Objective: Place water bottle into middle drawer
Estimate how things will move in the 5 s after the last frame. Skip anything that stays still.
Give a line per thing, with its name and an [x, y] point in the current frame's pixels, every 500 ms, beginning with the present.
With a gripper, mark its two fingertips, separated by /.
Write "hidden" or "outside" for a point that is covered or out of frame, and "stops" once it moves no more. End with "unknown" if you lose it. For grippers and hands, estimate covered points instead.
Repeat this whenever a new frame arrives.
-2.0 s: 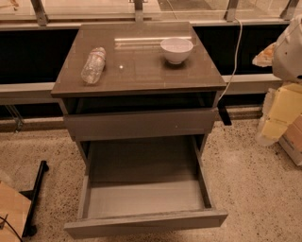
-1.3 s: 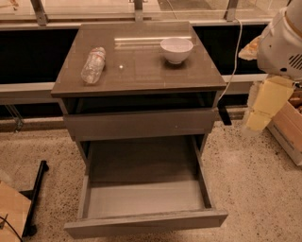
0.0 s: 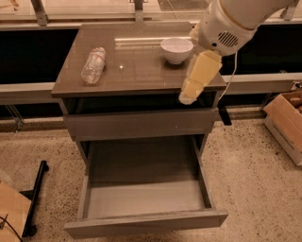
clear plastic water bottle: [94, 66] [94, 66] [94, 66] [94, 66] [94, 66] [94, 66] [94, 66] [92, 65] [87, 64] [82, 63] [79, 64]
robot gripper with yellow fingers: [185, 101]/[190, 35] [152, 93]/[169, 41] [125, 79]/[148, 42] [110, 76]/[132, 42] [105, 75]/[127, 44] [92, 72]/[113, 47] [80, 71]/[102, 50] [71, 73]/[94, 51] [67, 71]/[90, 52] [75, 68]/[86, 57] [78, 68]/[85, 59]

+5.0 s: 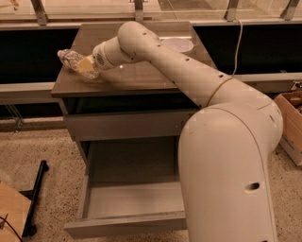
clear plastic water bottle: [79, 64] [89, 65] [97, 67] [102, 88] [106, 116] [121, 131] [136, 146] [137, 151] [138, 157] [143, 174] [147, 183]
robot gripper with yellow fingers: [78, 68]/[85, 59] [89, 69]/[97, 59] [100, 73]/[107, 62] [109, 94]/[115, 81] [117, 123]/[122, 107] [126, 136]/[132, 124] [135, 150]/[142, 141] [135, 154]/[142, 146] [135, 159]/[142, 151] [141, 176]/[146, 168] [144, 185]/[149, 177]

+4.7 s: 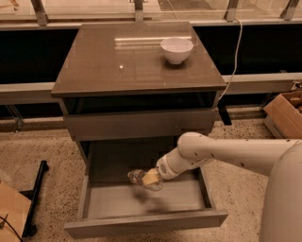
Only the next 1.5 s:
clear plastic water bottle: [145, 180] [148, 184] [150, 188] [152, 190]
robot gripper with yellow fingers: [143, 182]/[148, 173] [145, 187]/[150, 178] [147, 192]/[153, 183] [149, 195]/[155, 186]

